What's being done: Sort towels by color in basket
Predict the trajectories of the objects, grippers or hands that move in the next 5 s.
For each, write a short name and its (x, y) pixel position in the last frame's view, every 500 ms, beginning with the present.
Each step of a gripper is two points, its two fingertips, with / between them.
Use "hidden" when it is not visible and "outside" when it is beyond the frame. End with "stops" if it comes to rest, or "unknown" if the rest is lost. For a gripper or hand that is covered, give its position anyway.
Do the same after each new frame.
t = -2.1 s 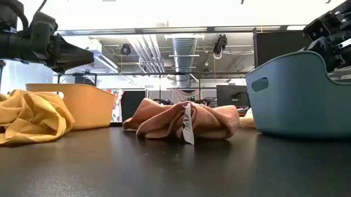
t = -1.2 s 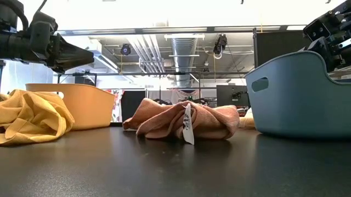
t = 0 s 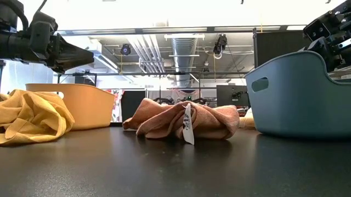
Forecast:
salmon towel with tag: (182, 120) (182, 120) (182, 120) (182, 120) (185, 120) (192, 119) (188, 119) (139, 80) (97, 52) (81, 72) (75, 90)
left gripper: (94, 54)/(94, 60) (93, 37)/(94, 49) (117, 48)/(116, 58) (141, 59)/(137, 67) (161, 85)/(160, 92) (180, 121)/(185, 127) (180, 124)/(183, 126) (139, 71)/(138, 73) (103, 36)/(101, 36) (89, 67)/(91, 67) (85, 97)/(87, 97)

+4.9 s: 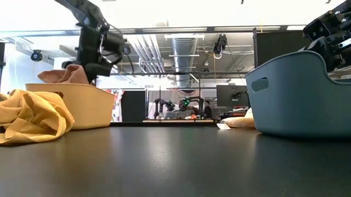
salmon towel with tag: (74, 89) (77, 96) (77, 101) (75, 103) (74, 103) (74, 103) (75, 103) (76, 103) (84, 100) (84, 101) (83, 104)
left gripper: (86, 94)/(88, 94) (83, 105)/(85, 105) (83, 111)/(85, 111) (79, 111)/(82, 111) (74, 106)/(78, 105) (74, 104)/(79, 103) (79, 103)/(85, 103) (81, 110)/(97, 109) (100, 97)/(110, 92) (89, 94)/(101, 92) (80, 95)/(91, 95)

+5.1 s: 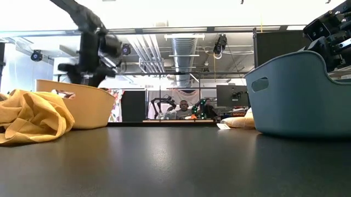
yellow cloth: (32, 118) (32, 118) (32, 118) (32, 118) (32, 118) (32, 118) (33, 120) (37, 118) stops
left gripper: (78, 95)/(89, 96) (91, 85)/(105, 87) (94, 107)/(108, 106) (93, 91)/(105, 89) (63, 89)/(77, 90) (34, 86)/(49, 90) (21, 103)/(32, 107) (48, 77)/(61, 81) (58, 57)/(77, 63) (53, 63)/(71, 69) (39, 99)/(56, 106)

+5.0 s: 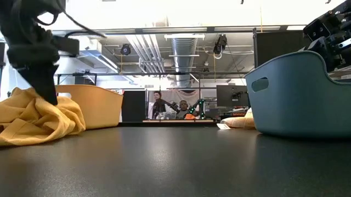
yellow cloth: (39, 117) (41, 116) (73, 82) (93, 51) (63, 70) (91, 62) (132, 40) (112, 43) (92, 45) (87, 50) (79, 60)
lime green towel: hidden hidden (54, 87) (77, 62) (40, 96) (66, 102) (114, 88) (101, 106) (89, 124) (83, 131) (83, 131)
left gripper: (39, 99)/(56, 106) (46, 103)/(51, 106) (69, 82)/(74, 85) outside (68, 13)/(72, 15) (64, 21)/(69, 23) outside outside outside (88, 2)/(90, 2) (74, 25)/(76, 25)

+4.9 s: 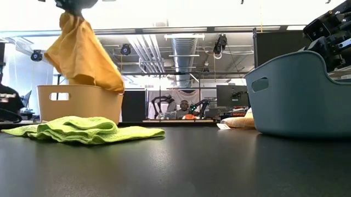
yellow cloth: (84, 59) (60, 64) (65, 73) (88, 83) (85, 96) (80, 104) (79, 106) stops
left gripper: (77, 24)/(80, 24) (62, 31)/(64, 31) (67, 44)/(70, 43) (88, 60)/(90, 59) (78, 89)/(80, 89) (72, 107)/(75, 107) (73, 110)/(78, 110) (74, 109)/(82, 109) (76, 108)/(86, 107) (73, 110)/(88, 110) (76, 76)/(89, 76)

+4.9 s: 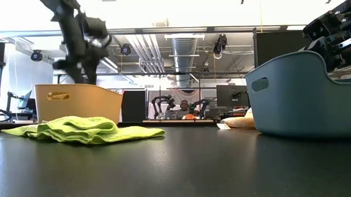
mustard cloth with label: hidden hidden hidden hidden hidden hidden hidden (43, 57) (60, 48) (72, 40) (80, 45)
pale mint green towel: hidden hidden hidden hidden hidden hidden hidden (36, 108) (33, 112) (30, 116) (30, 116)
left gripper: (82, 88)/(94, 86) (51, 30)/(70, 36) outside outside outside outside outside outside outside outside (83, 7)/(86, 7)

